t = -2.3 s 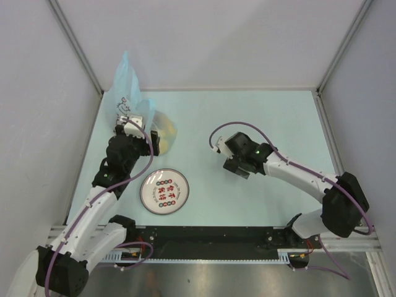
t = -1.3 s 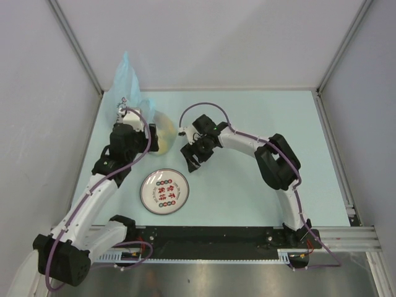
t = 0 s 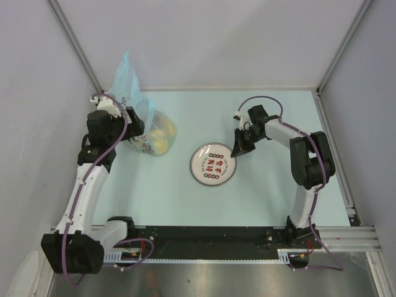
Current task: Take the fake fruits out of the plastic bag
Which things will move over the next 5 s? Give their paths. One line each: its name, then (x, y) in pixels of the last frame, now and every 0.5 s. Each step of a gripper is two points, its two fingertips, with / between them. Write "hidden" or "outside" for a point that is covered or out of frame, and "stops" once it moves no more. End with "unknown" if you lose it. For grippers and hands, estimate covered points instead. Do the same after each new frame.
light blue plastic bag: (139, 118) (138, 118) (138, 118) (137, 118) (139, 123) (140, 125) (140, 126) (141, 126) (149, 119) (203, 85) (209, 99)
single yellow banana: (160, 133) hidden hidden hidden (161, 137) (161, 137) (161, 137) (163, 136) (165, 134) hidden (224, 103)
yellow banana bunch: hidden hidden hidden hidden (134, 125) (135, 125) (135, 124) (140, 124) (147, 123) hidden (198, 98)
orange-red round fruit: hidden hidden hidden hidden (148, 129) (148, 129) (148, 129) (150, 127) (154, 125) hidden (202, 102)
small yellow fruit: (169, 129) hidden hidden hidden hidden hidden hidden hidden hidden (234, 105) hidden
dark purple mangosteen: hidden hidden hidden hidden (157, 132) (157, 132) (157, 132) (158, 131) (161, 127) hidden (213, 92)
robot's left gripper: (121, 127)/(142, 122) (128, 112)/(147, 104) (156, 113)/(160, 112) (179, 139)/(179, 139) (141, 71)/(164, 81) (74, 95)/(101, 90) (103, 92)/(126, 91) (113, 87)/(118, 86) (126, 85)/(126, 85) (152, 40)/(152, 40) (176, 110)/(176, 110)
robot's right gripper: (232, 156)/(232, 156) (228, 138)/(241, 136) (209, 101)/(224, 96) (211, 75)/(227, 67) (197, 93)/(212, 86) (178, 117)/(188, 104) (172, 130)/(181, 117) (157, 144)/(170, 128) (175, 121)/(175, 121) (241, 48)/(241, 48) (264, 115)/(265, 114)

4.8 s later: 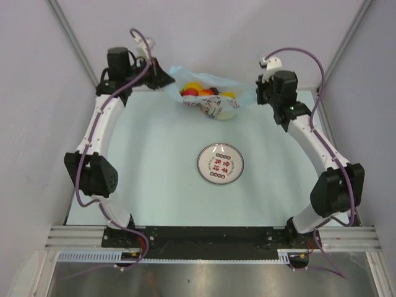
light blue plastic bag: (209, 93) (209, 107) (207, 111) (205, 118) (202, 124) (200, 128) (202, 126) (203, 124) (203, 122) (204, 120) (204, 118)
single yellow banana: (225, 96) (222, 112) (217, 115) (214, 119) (212, 124) (211, 127) (211, 128) (211, 125) (210, 120) (204, 126) (200, 155)
yellow banana bunch: (194, 87) (203, 111) (202, 114) (201, 119) (199, 124) (198, 126) (197, 125) (196, 124) (194, 122) (191, 120) (189, 119)
orange-red round fruit: (205, 94) (198, 112) (197, 115) (195, 123) (194, 130) stops
red apple: (190, 93) (189, 108) (189, 111) (188, 119) (188, 127) (187, 131) (186, 129) (185, 128) (184, 126) stops
green lime: hidden (225, 115) (223, 117) (222, 123) (221, 128) (221, 132) (221, 131) (221, 131) (220, 130) (220, 130) hidden
small yellow fruit: hidden (235, 113) hidden hidden hidden hidden hidden hidden hidden hidden (216, 113)
dark purple mangosteen: (213, 92) hidden hidden hidden hidden hidden (205, 124) (204, 122) (201, 119) (200, 116) hidden
robot's left gripper: (174, 79)/(174, 79) (169, 114)/(169, 114) (177, 118)/(177, 118) (172, 120)/(172, 120) (160, 130)/(161, 129) (178, 122)/(179, 122) (179, 112)/(179, 112) (182, 113)/(182, 113) (184, 114)/(184, 114) (184, 110)/(184, 110) (184, 107)/(184, 107)
robot's right gripper: (258, 90)/(258, 90) (239, 110)/(252, 102) (214, 116)/(216, 114) (212, 149)/(215, 144) (216, 126)/(222, 119) (214, 123)/(224, 116) (204, 123)/(214, 120) (208, 120)/(219, 119) (212, 122)/(213, 122) (210, 126)/(211, 126) (205, 161)/(205, 160)

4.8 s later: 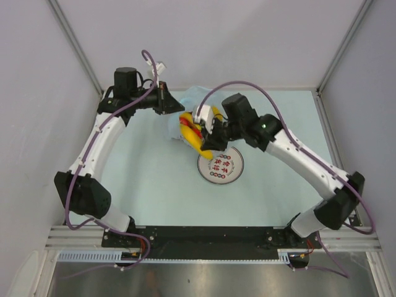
light blue plastic bag: (204, 118) (204, 116) (206, 116) (204, 120) (199, 124) (198, 128) (197, 130) (201, 127) (204, 121) (206, 123) (209, 123)
single yellow banana: (195, 142) (208, 178) hidden hidden (220, 168) stops
yellow banana bunch: (189, 119) (190, 119) (189, 118) (192, 120) (193, 121) (193, 122) (191, 123) (195, 110) (205, 130) (222, 165) (226, 160)
dark red passion fruit: hidden (194, 115) (194, 115) (195, 117) (196, 118) hidden hidden (187, 118) (182, 118) stops
robot's left gripper: (185, 108)/(185, 108) (183, 104)/(183, 104) (179, 104)/(179, 104) (179, 105)/(179, 105) (167, 123)/(167, 123) (166, 134)/(166, 134) (172, 137)/(172, 137) (174, 122)/(174, 122) (177, 104)/(177, 104) (179, 108)/(179, 108) (178, 109)/(178, 109)
robot's right gripper: (203, 146)/(203, 145) (212, 177)/(212, 176) (217, 172)/(217, 171) (219, 182)/(219, 165) (211, 128)/(217, 116) (197, 134)/(201, 129) (192, 127)/(197, 122) (201, 119)/(204, 116) (223, 135)/(225, 131) (244, 171)/(246, 167) (242, 163)/(245, 160)

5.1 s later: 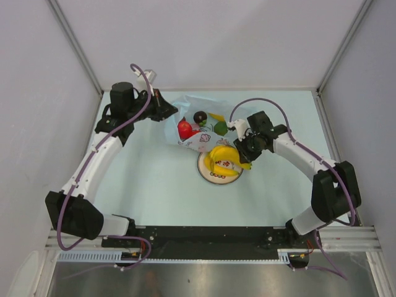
light blue plastic bag: (209, 123) (210, 119) (211, 119) (209, 121) (208, 121) (207, 122) (205, 126) (200, 129) (199, 131) (195, 131) (194, 131)
single yellow banana: (220, 168) (221, 168) (226, 163) (226, 163) (226, 163) (225, 168) stops
yellow banana bunch: (226, 156) (222, 147) (222, 147) (222, 147) (222, 148) (223, 150) (223, 150) (223, 149) (223, 151) stops
robot's left gripper: (178, 109)/(178, 109) (182, 105)/(182, 105) (186, 104)/(186, 104) (182, 108)/(182, 108) (180, 113)/(180, 113) (177, 113)/(177, 113) (176, 122)/(176, 122) (174, 129)/(174, 129) (163, 139)/(163, 139) (160, 146)/(160, 146) (161, 144)/(161, 144)
robot's right gripper: (241, 161)/(244, 159) (235, 152)/(238, 150) (234, 154)/(245, 145) (231, 154)/(238, 143) (221, 171)/(224, 158) (219, 174)/(220, 168) (220, 181)/(221, 166) (206, 133)/(209, 126) (190, 151)/(193, 147) (184, 141)/(197, 127) (189, 141)/(197, 132)

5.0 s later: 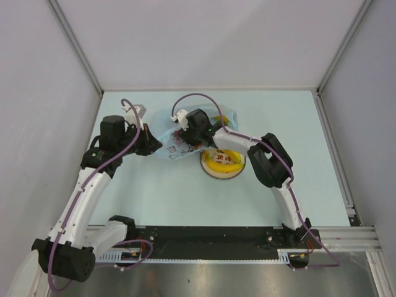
orange-red round fruit: (196, 140) (205, 135) hidden (224, 157) (220, 159) stops
red apple: (183, 132) (183, 131) (183, 130) (183, 130) (183, 131) (182, 131) (182, 131) (182, 131) (184, 132) (199, 131) (242, 161)
robot's left gripper: (161, 144)/(161, 144) (164, 136)/(164, 136) (164, 133)/(164, 133) (164, 133)/(164, 133) (164, 133)/(164, 133) (165, 133)/(165, 133) (164, 134)/(164, 134) (163, 136)/(163, 136) (163, 135)/(163, 135) (164, 127)/(164, 127) (165, 123)/(165, 123)
robot's right gripper: (189, 141)/(197, 132) (190, 133)/(197, 120) (213, 165)/(216, 151) (213, 160)/(216, 147) (206, 162)/(210, 150) (207, 166)/(213, 148) (184, 129)/(189, 119) (180, 133)/(194, 122) (176, 136)/(186, 128) (188, 131)/(196, 118) (235, 173)/(242, 158)

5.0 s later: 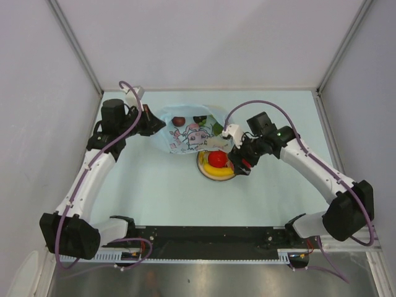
yellow banana bunch: (219, 154) (217, 153) (214, 152) (213, 152) (212, 154) (210, 154) (206, 154) (206, 155) (207, 157) (208, 159) (213, 161)
red apple: (242, 161) (236, 160) (232, 158) (233, 159) (235, 160) (233, 156) (228, 154) (231, 155) (232, 157) (232, 158) (236, 158)
small yellow fruit: hidden (225, 117) (225, 117) (225, 117) (225, 117) (225, 117) (225, 117) (225, 117) (224, 117) (220, 118) (217, 119)
robot's right gripper: (235, 172)/(241, 158) (230, 169)/(237, 156) (228, 164)/(235, 151) (228, 166)/(235, 152) (231, 170)/(237, 156) (227, 163)/(235, 149) (223, 162)/(231, 150) (225, 166)/(235, 151) (223, 166)/(227, 149) (222, 179)/(221, 167) (223, 182)/(222, 176)

